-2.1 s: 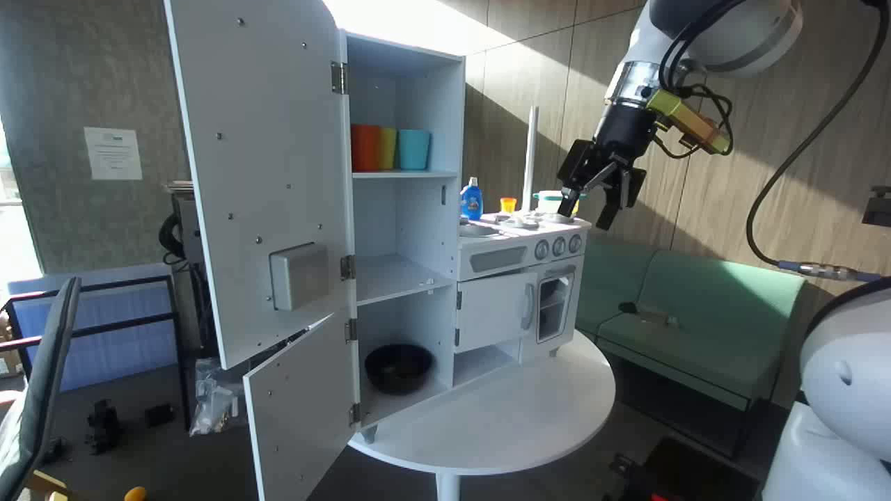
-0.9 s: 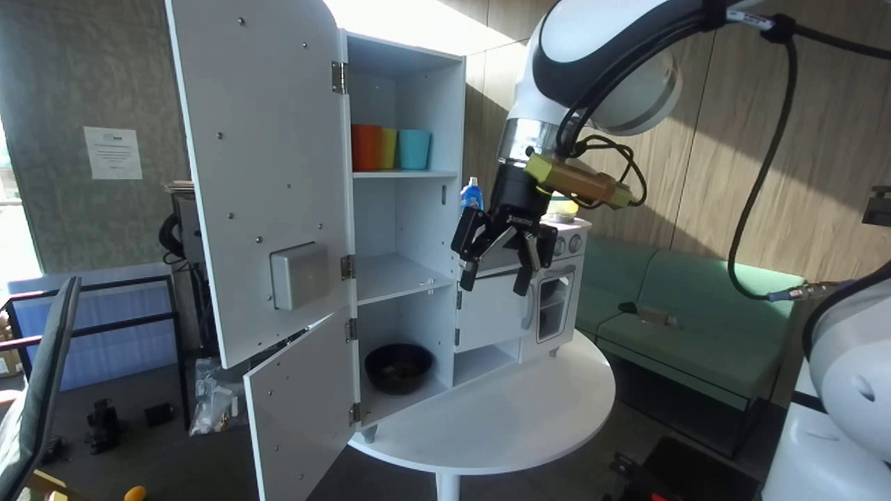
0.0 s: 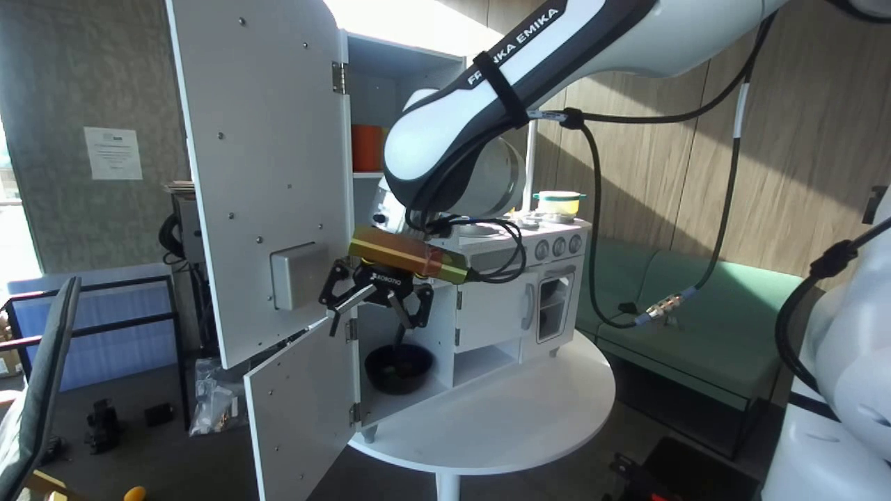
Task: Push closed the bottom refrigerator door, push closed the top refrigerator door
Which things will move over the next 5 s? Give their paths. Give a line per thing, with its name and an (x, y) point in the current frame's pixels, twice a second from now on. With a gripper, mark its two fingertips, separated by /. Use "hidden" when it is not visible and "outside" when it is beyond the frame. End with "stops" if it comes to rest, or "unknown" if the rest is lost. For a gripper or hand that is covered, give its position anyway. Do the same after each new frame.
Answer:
short white refrigerator door: (303, 411) (303, 411) (303, 411) (303, 411) (314, 413) (351, 402) (396, 387) (412, 374) (410, 362) stops
gripper: (396, 346)/(338, 334) (354, 380)/(290, 369) (322, 377)/(256, 366) (309, 371)/(247, 361) (339, 379)/(278, 377) (408, 359)/(352, 371) (463, 315)/(417, 335) (487, 298)/(444, 313) (469, 319)/(424, 327) (440, 315)/(393, 316) (412, 251)/(358, 245)

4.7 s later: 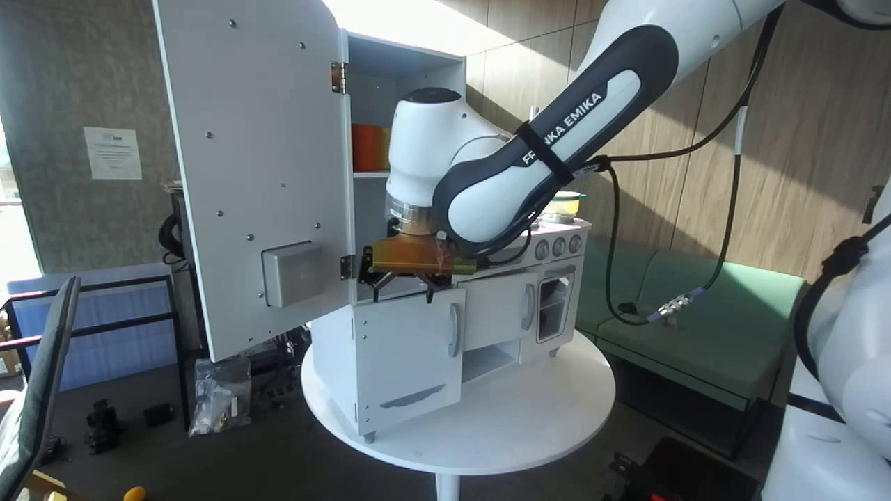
tall white refrigerator door: (258, 164) (258, 164) (258, 164) (258, 164) (258, 164) (258, 164) (258, 164) (258, 164) (259, 165) (265, 166) (281, 167)
gripper: (429, 300)/(380, 300) (403, 227)/(346, 217) (362, 212)/(285, 202) (324, 197)/(241, 187) (280, 195)/(190, 185) (250, 195)/(157, 187) (240, 185)/(150, 171) (247, 172)/(164, 153) (259, 157)/(178, 139) (275, 180)/(198, 171) (309, 231)/(237, 240)

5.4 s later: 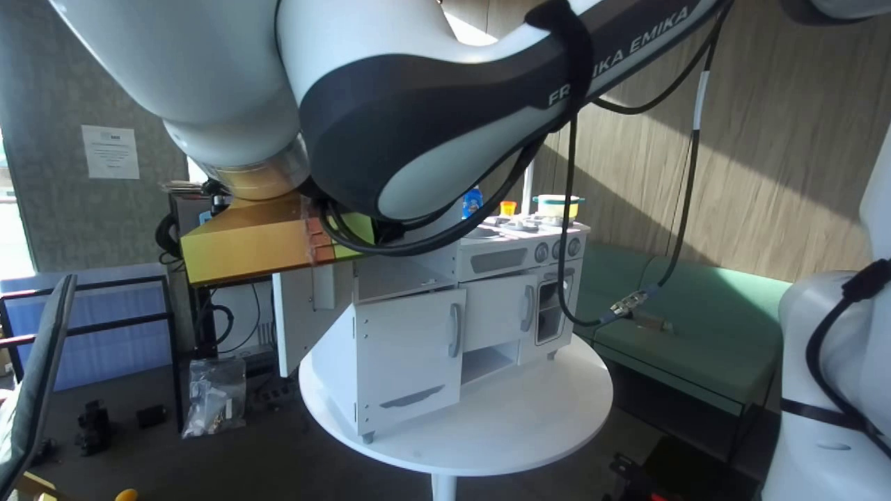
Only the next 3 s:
tall white refrigerator door: (305, 168) (346, 168) (383, 166) (400, 163) (415, 160) stops
gripper: (347, 224)/(276, 235) (405, 228)/(335, 240) (471, 227)/(404, 235) (516, 194)/(452, 191) (532, 188)/(477, 181) (531, 180)/(484, 169) (518, 178)/(476, 163)

